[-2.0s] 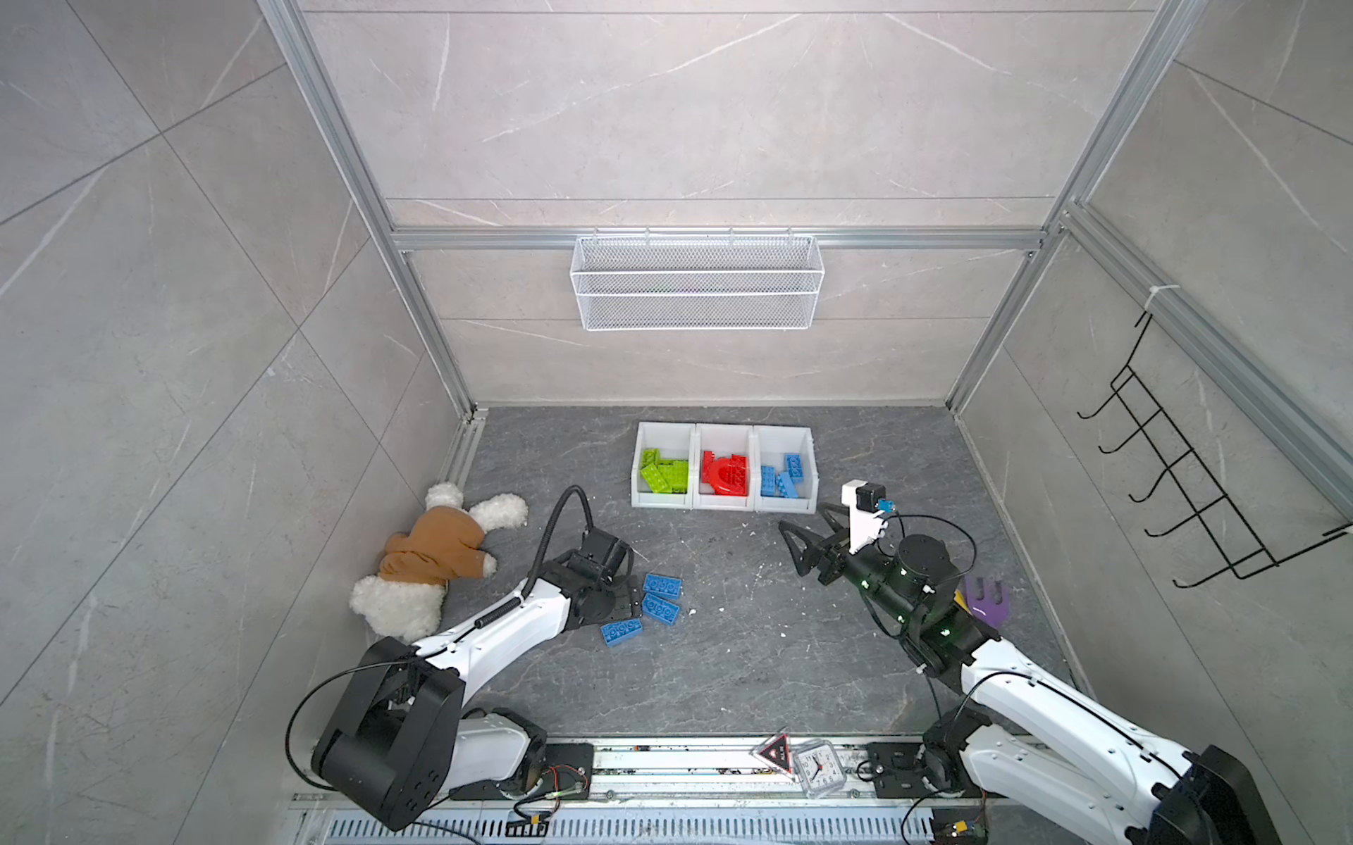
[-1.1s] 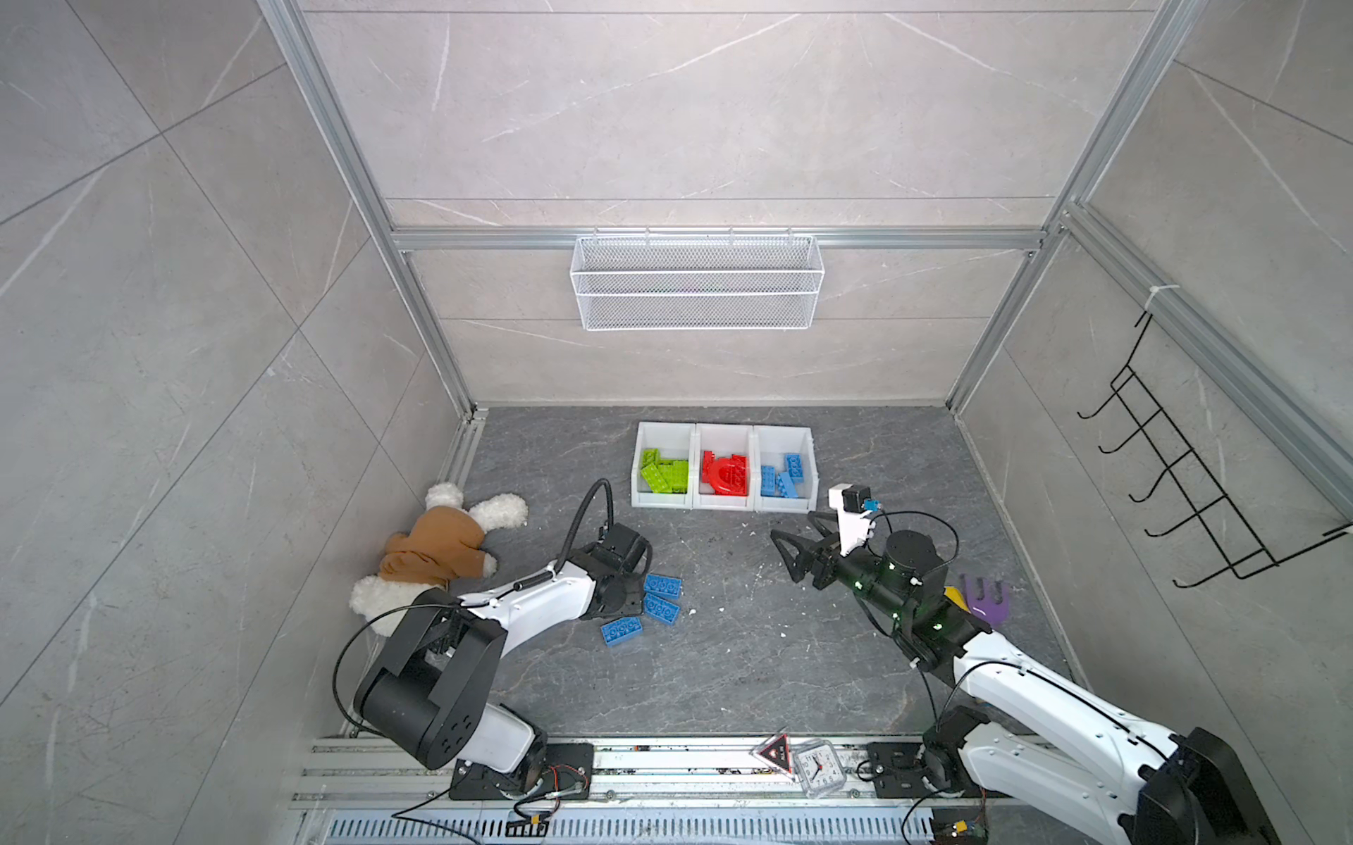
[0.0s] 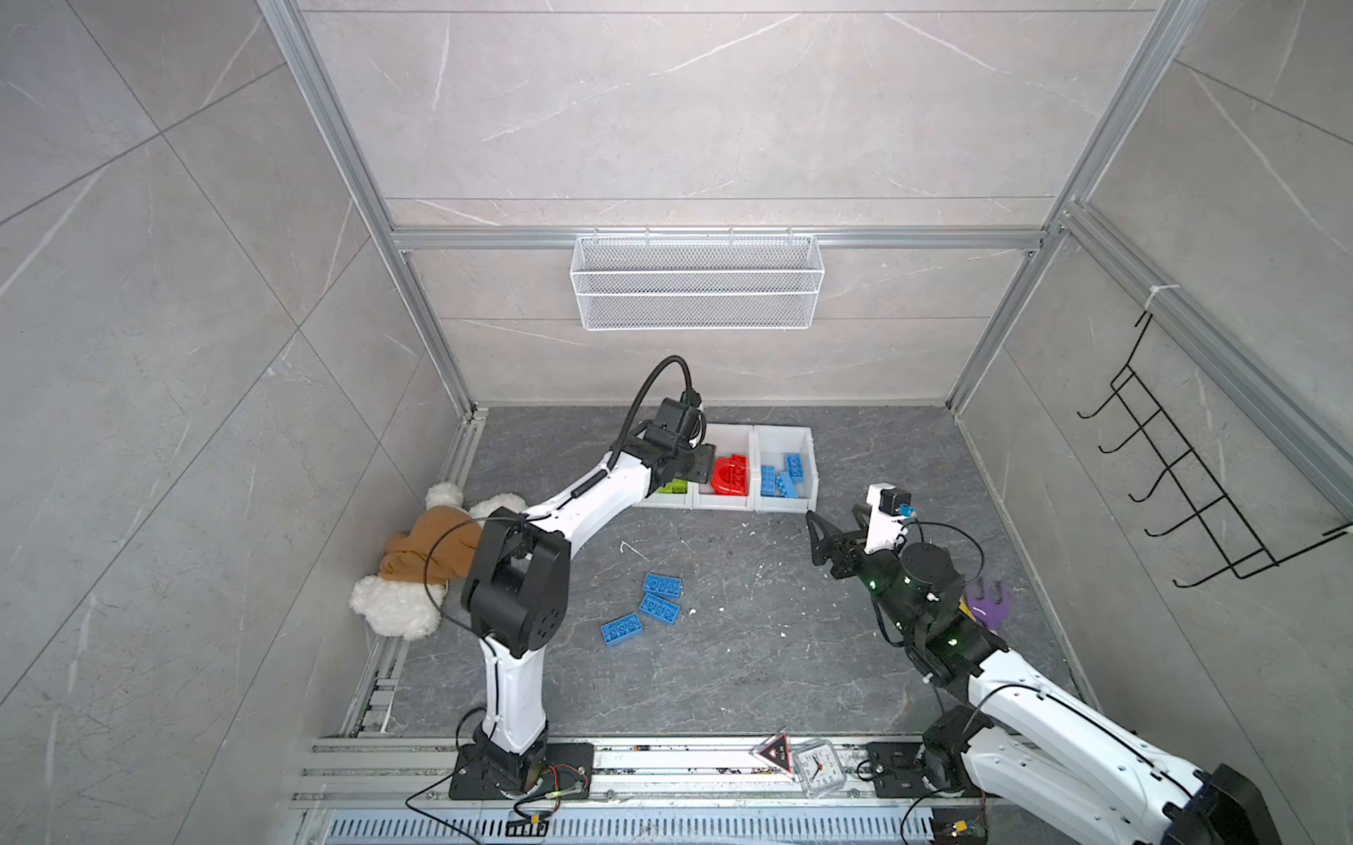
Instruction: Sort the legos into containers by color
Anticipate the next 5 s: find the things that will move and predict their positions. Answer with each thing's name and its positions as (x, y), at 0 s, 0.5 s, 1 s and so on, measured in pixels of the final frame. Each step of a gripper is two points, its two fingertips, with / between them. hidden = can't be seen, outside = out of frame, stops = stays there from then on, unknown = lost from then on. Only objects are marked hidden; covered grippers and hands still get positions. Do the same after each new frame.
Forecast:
robot's left gripper: (680, 456)/(712, 462) (706, 442)/(736, 450) (703, 435)/(739, 446) (642, 510)/(684, 518) (609, 604)/(655, 607) (616, 609)/(660, 613) (623, 630)/(667, 632) (606, 638)/(649, 641) (619, 640)/(643, 643) (642, 608)/(660, 611) (741, 494)/(757, 502)

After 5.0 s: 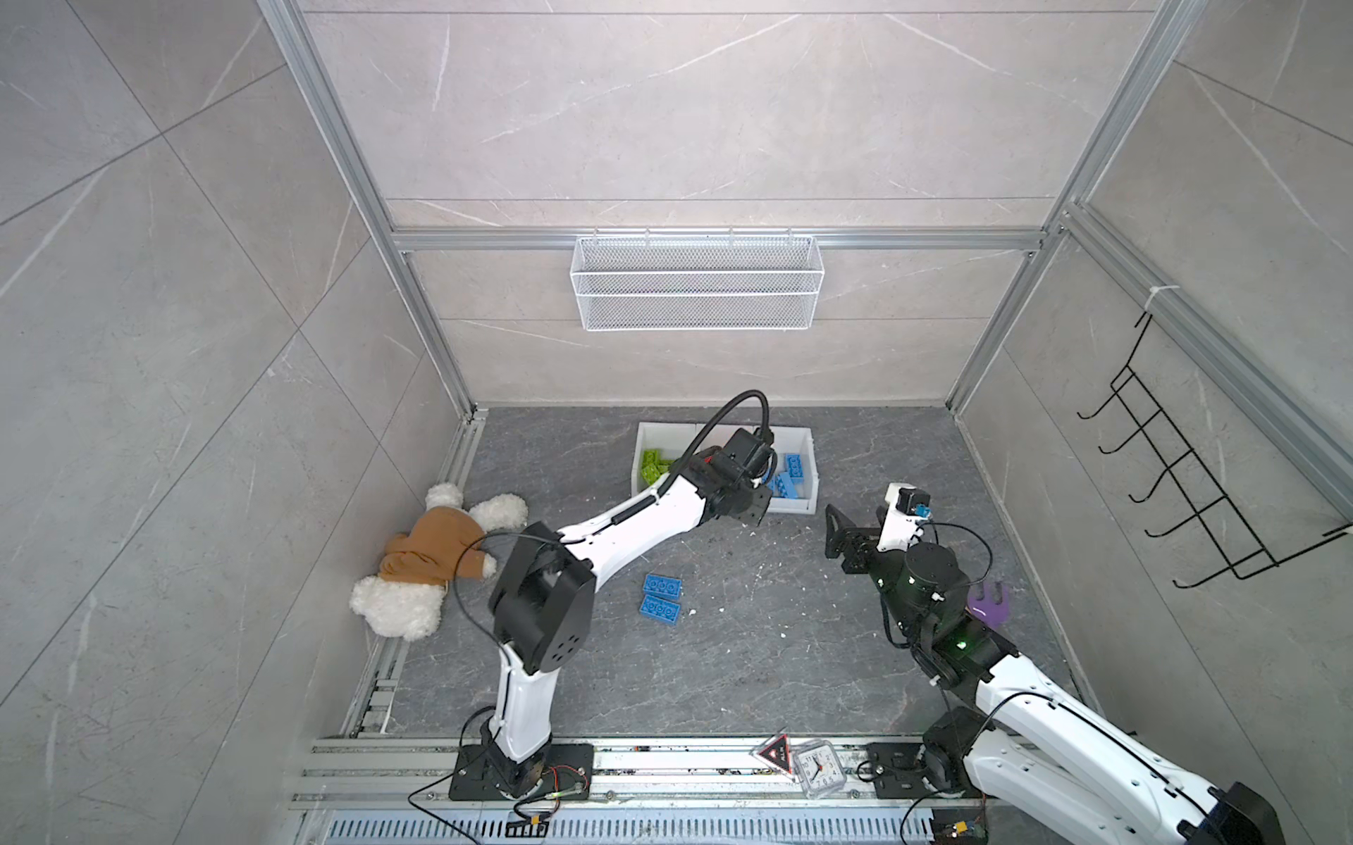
robot's left gripper: (741, 494)/(757, 502) (765, 458)/(780, 465) (769, 454)/(796, 468) (711, 482)/(747, 498) (651, 567)/(691, 584) (640, 585)/(682, 599) (645, 598)/(686, 612) (650, 600)/(683, 613) (660, 576)/(693, 589) (736, 476)/(766, 492) (768, 442)/(796, 457)

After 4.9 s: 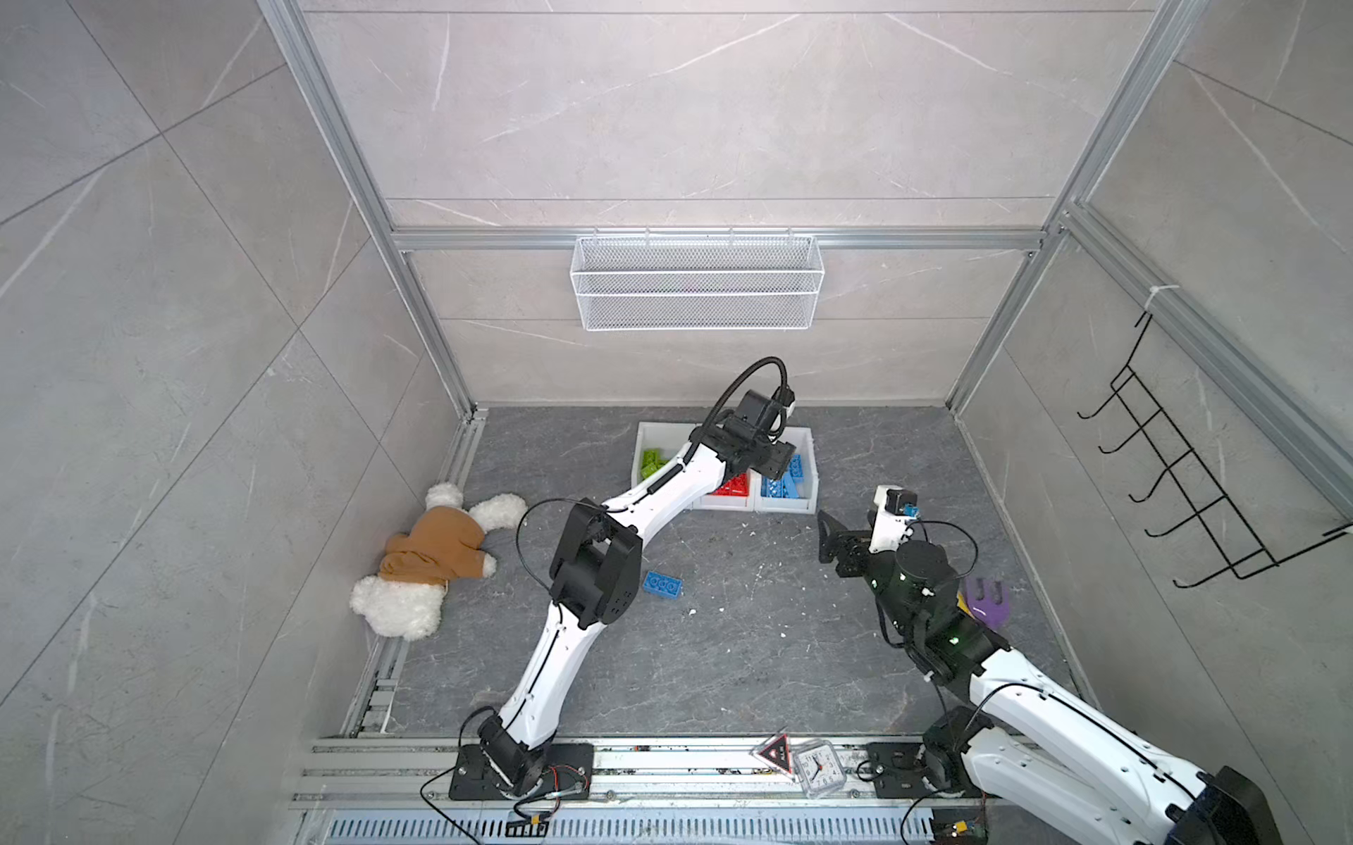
blue lego brick: (662, 585) (662, 585) (662, 585) (662, 585) hidden hidden hidden hidden (782, 477) stops
robot's left gripper: (762, 443)/(791, 459) (774, 448)/(801, 462) (753, 445)/(795, 467) (676, 496)/(724, 517) (628, 564)/(680, 579) (637, 573)/(685, 588) (650, 576)/(682, 586) (709, 483)/(742, 496) (771, 428)/(799, 442) (757, 429)/(795, 447) (615, 451)/(666, 463)

